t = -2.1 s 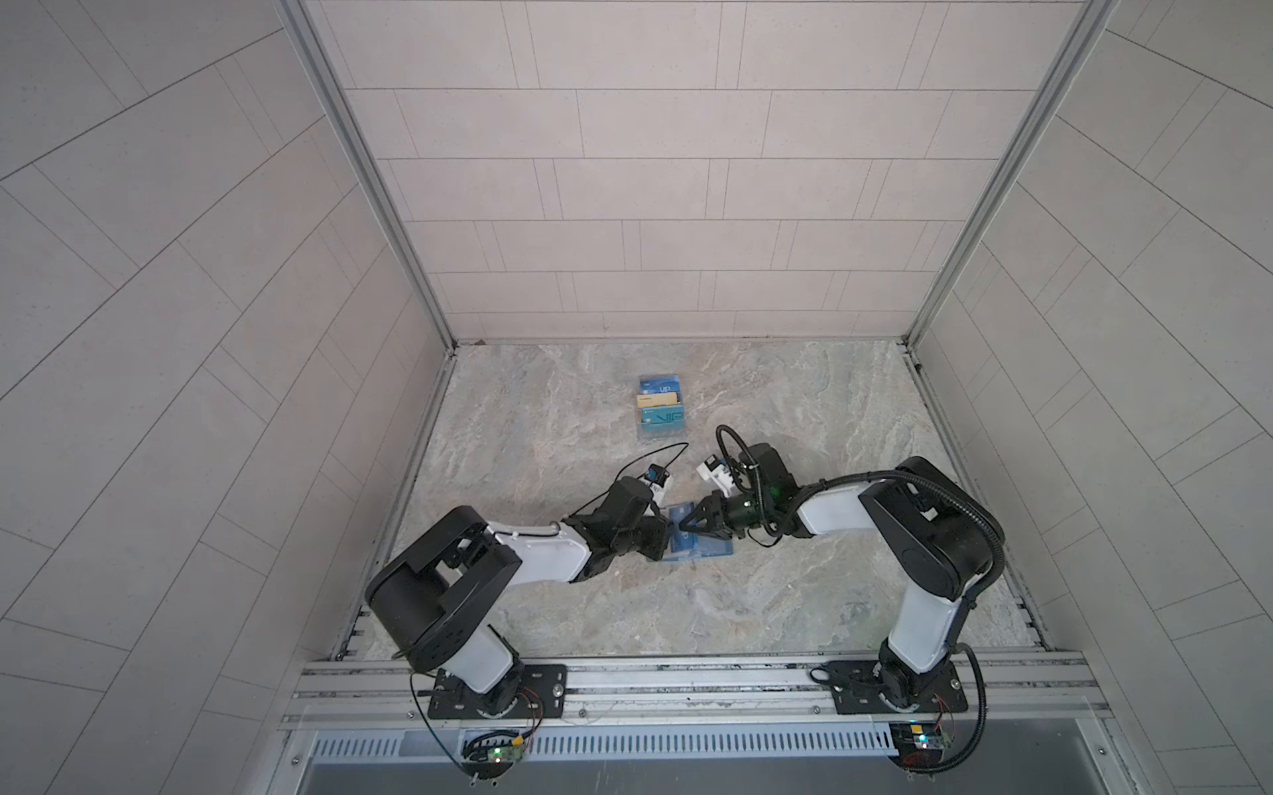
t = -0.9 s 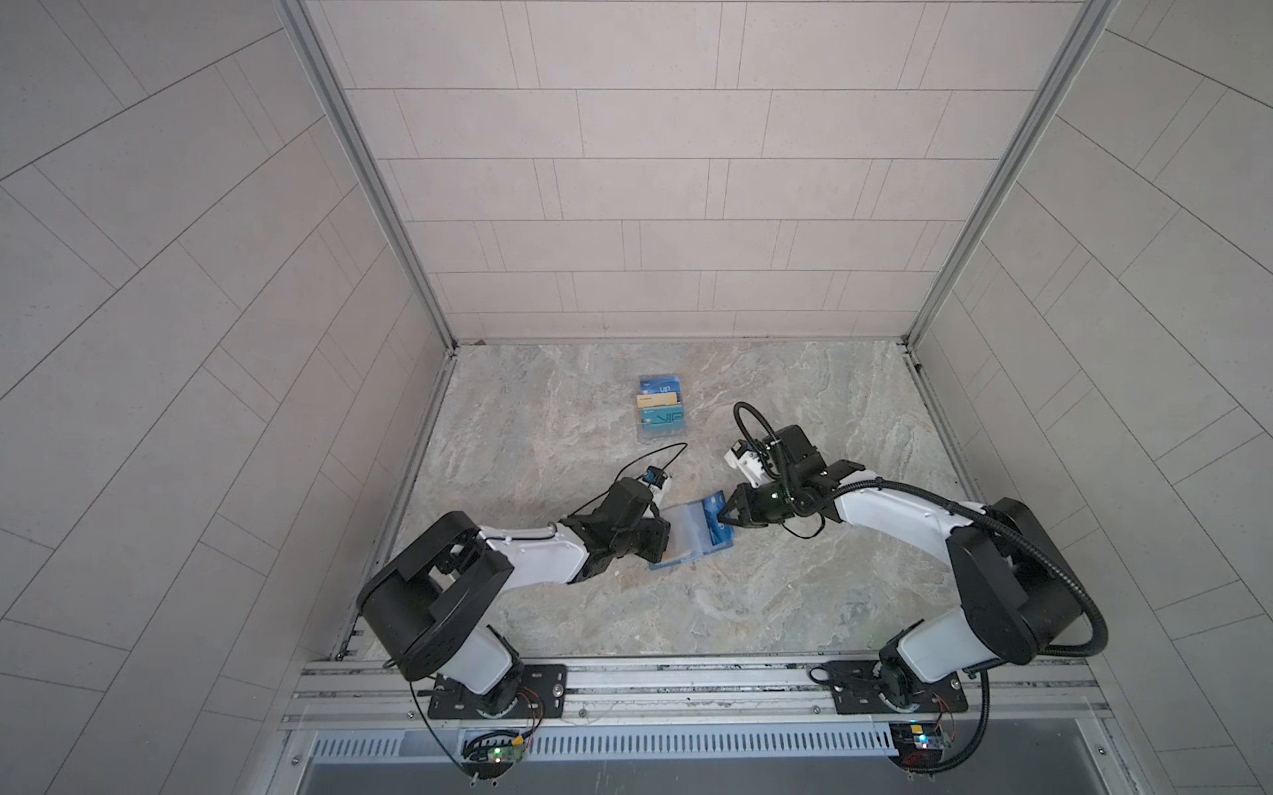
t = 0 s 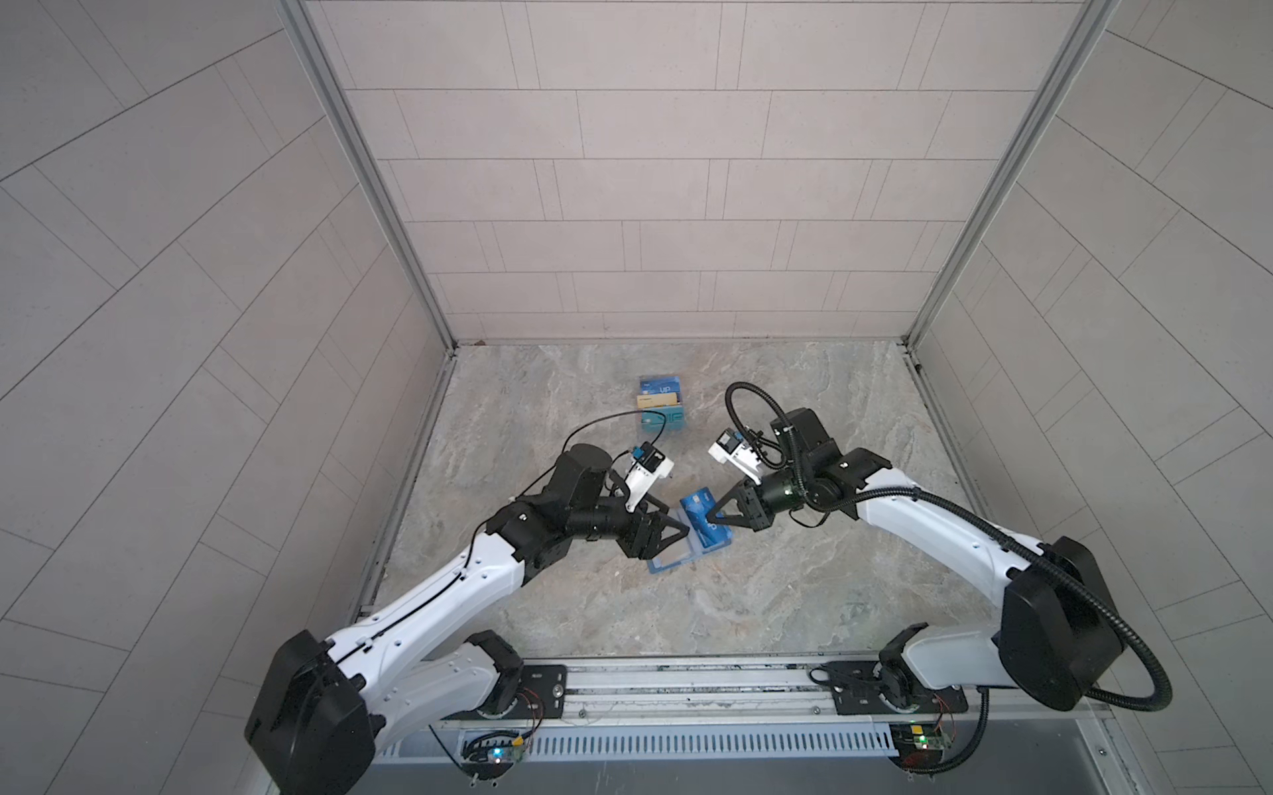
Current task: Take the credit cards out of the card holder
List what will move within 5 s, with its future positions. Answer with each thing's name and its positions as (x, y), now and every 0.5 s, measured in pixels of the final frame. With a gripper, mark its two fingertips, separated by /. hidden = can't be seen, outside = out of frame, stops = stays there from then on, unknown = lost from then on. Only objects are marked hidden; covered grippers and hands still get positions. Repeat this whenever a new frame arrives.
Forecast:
blue credit card: (704, 519) (704, 540) (703, 549) (700, 545) (691, 498) (692, 447) (692, 428) (694, 430) (693, 431) (692, 450) (697, 496)
left gripper: (688, 529)/(664, 551) (691, 530)/(673, 546) (691, 532)/(684, 538) (694, 529)/(690, 533) (681, 490)/(679, 494) (676, 444)/(676, 448) (674, 428)/(674, 432) (674, 430)/(674, 434) (674, 436)/(674, 442) (674, 449)/(677, 463) (669, 472)/(685, 491)
right gripper: (706, 515)/(708, 519) (703, 538)/(705, 542) (701, 546)/(703, 550) (700, 543)/(706, 549) (726, 502)/(708, 517) (713, 469)/(703, 478) (708, 445)/(702, 451) (703, 438)/(699, 444) (700, 436)/(699, 441) (701, 455)/(701, 459) (709, 497)/(709, 501)

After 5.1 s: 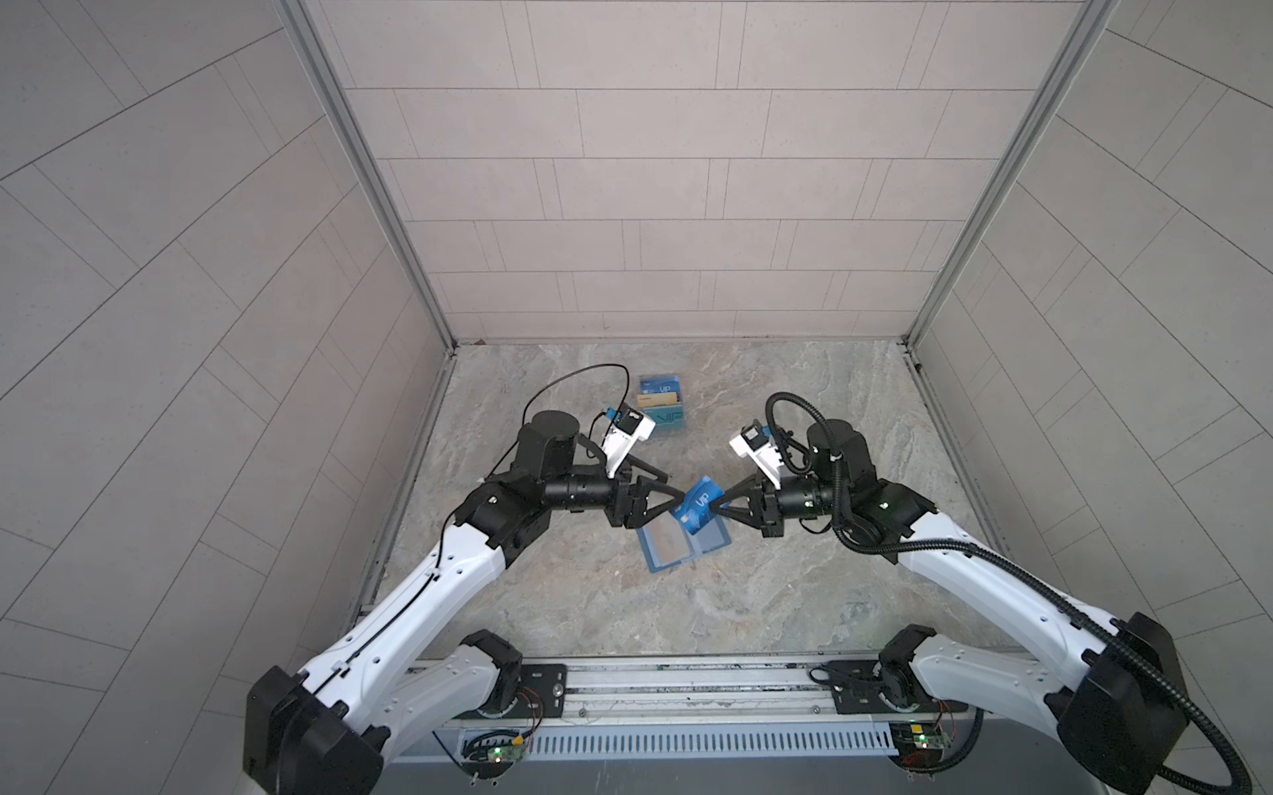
blue credit card: (698, 505) (693, 518) (686, 523) (684, 527) (684, 525) (668, 485) (652, 418) (665, 380) (661, 385) stops
left gripper: (668, 477)/(686, 497) (676, 500)/(684, 518) (684, 519)/(684, 525) (684, 523)/(684, 527) (682, 519)/(682, 523) (663, 480)/(661, 484) (647, 417)/(643, 423) (663, 378)/(659, 382) (656, 383)/(652, 387) stops
right gripper: (710, 505)/(710, 509) (705, 516)/(706, 520) (698, 519)/(700, 523) (696, 523)/(698, 527) (696, 519)/(700, 527) (728, 482)/(720, 510) (762, 477)/(778, 514) (772, 475)/(783, 513) (775, 475)/(787, 514) stops

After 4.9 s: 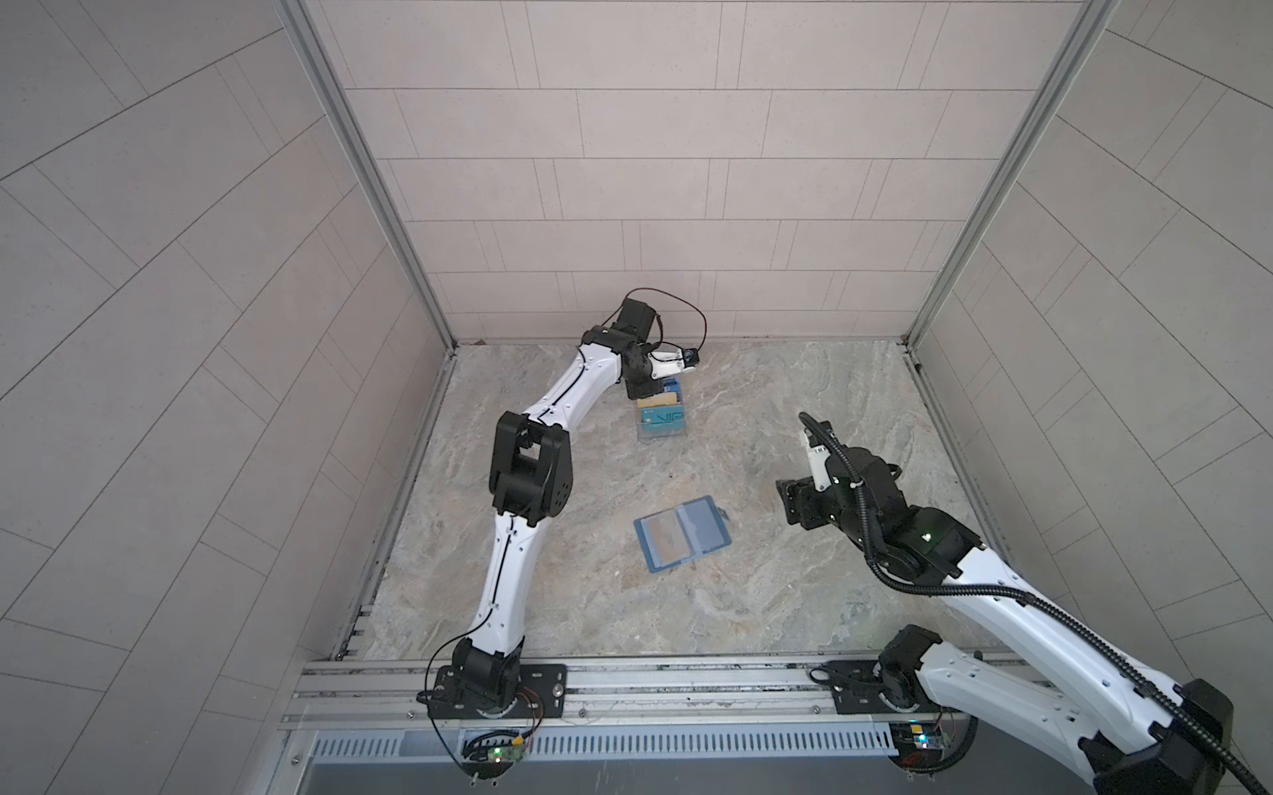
left gripper: (652, 392)/(648, 396) (652, 392)/(648, 396) (653, 392)/(649, 396) (654, 393)/(650, 397) (654, 395)/(649, 399) (660, 396)/(644, 401) (662, 396)/(640, 403) (656, 370)/(631, 384) (636, 399)/(616, 427) (617, 467)/(609, 503) (636, 523)/(621, 556)
right gripper: (778, 483)/(788, 523) (778, 483)/(788, 523) (778, 483)/(789, 523) (779, 485)/(791, 524) (781, 485)/(792, 525) (782, 485)/(792, 525) (782, 485)/(792, 525) (782, 485)/(794, 527) (770, 491)/(783, 530) (742, 493)/(762, 527) (686, 523)/(706, 555)

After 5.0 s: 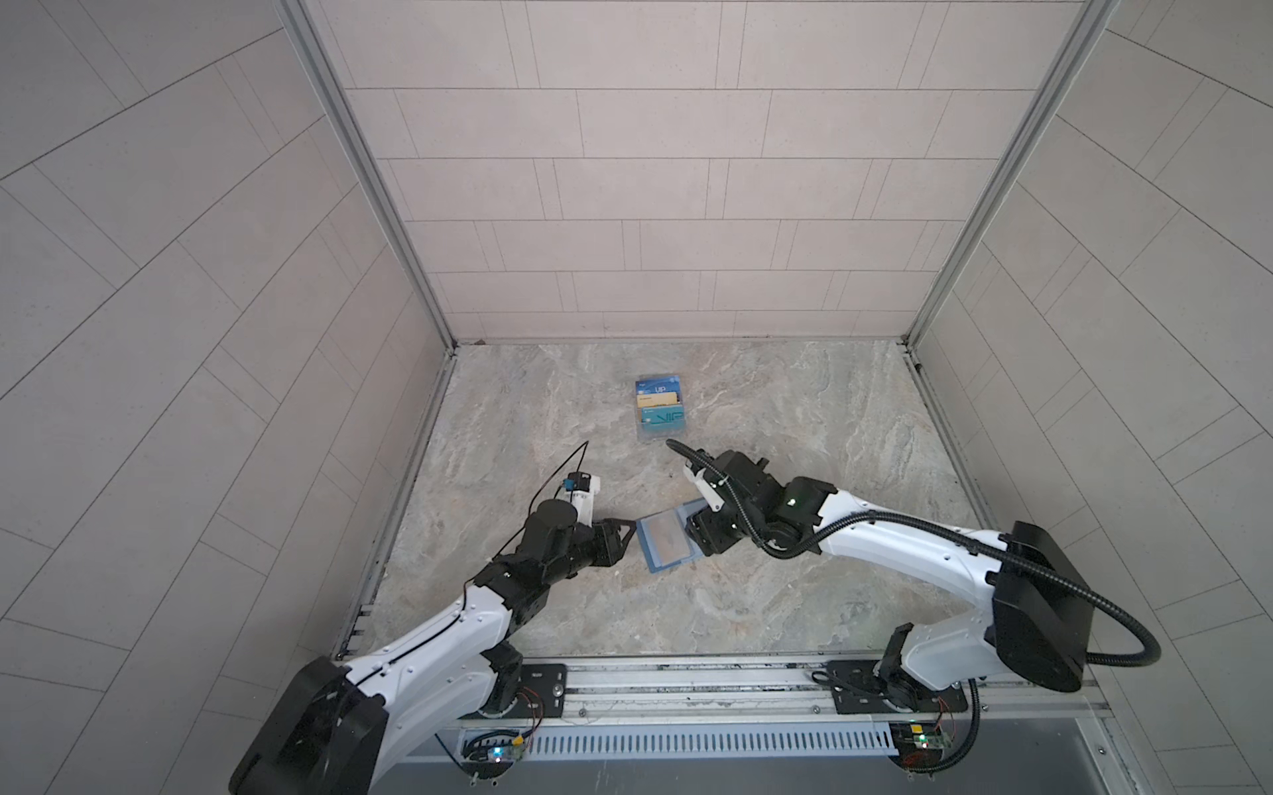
right gripper: (686, 523)/(706, 555) (664, 531)/(682, 560) (659, 534)/(677, 563) (654, 538)/(672, 566) (650, 541)/(668, 568) (652, 541)/(669, 568) (658, 544)/(671, 565) (668, 545)/(679, 561) (685, 541)/(694, 553) (702, 529)/(711, 541) (707, 516)/(719, 532)

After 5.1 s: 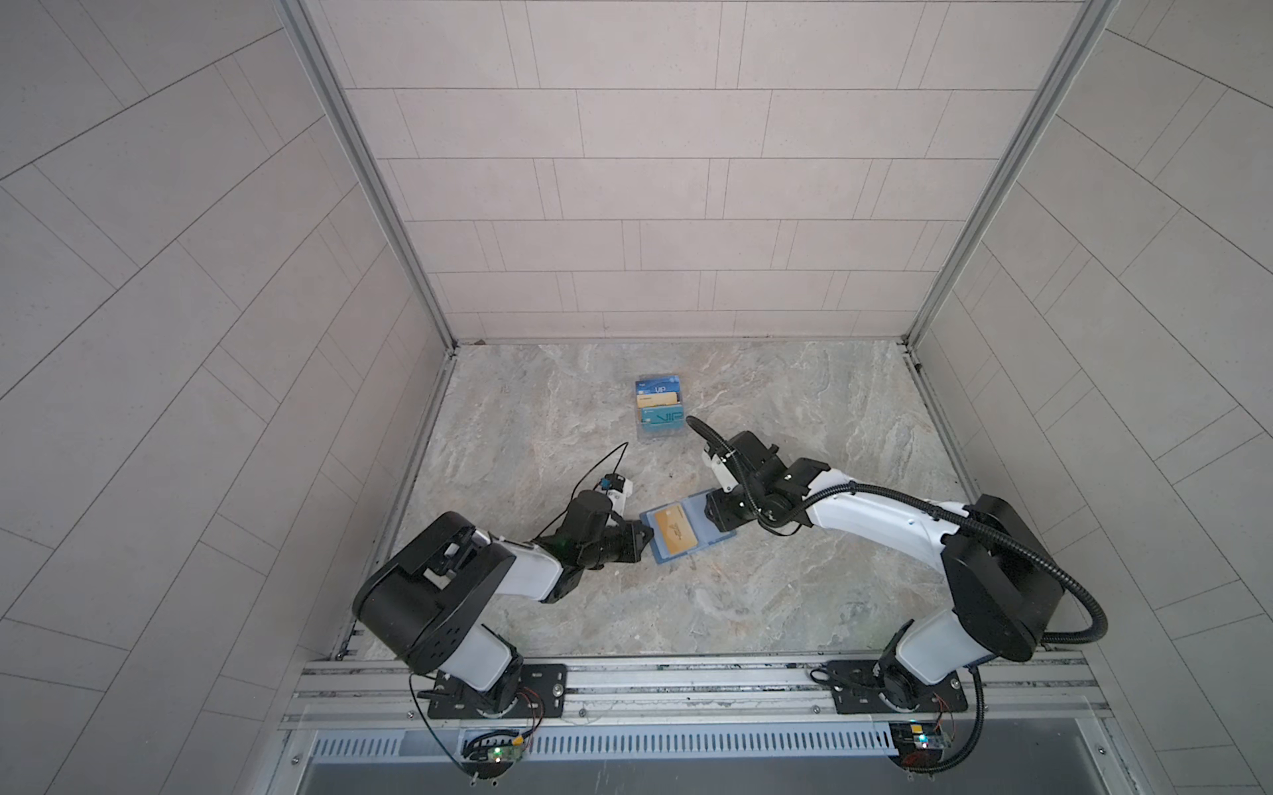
right gripper: (708, 513)/(720, 531) (701, 508)/(710, 526) (707, 512)/(714, 531) (714, 522)/(722, 541) (724, 527)/(732, 547) (692, 525)/(706, 542) (679, 528)/(694, 541) (676, 529)/(689, 539) (678, 530)/(688, 537) (678, 527)/(685, 532) (678, 523)/(683, 528)

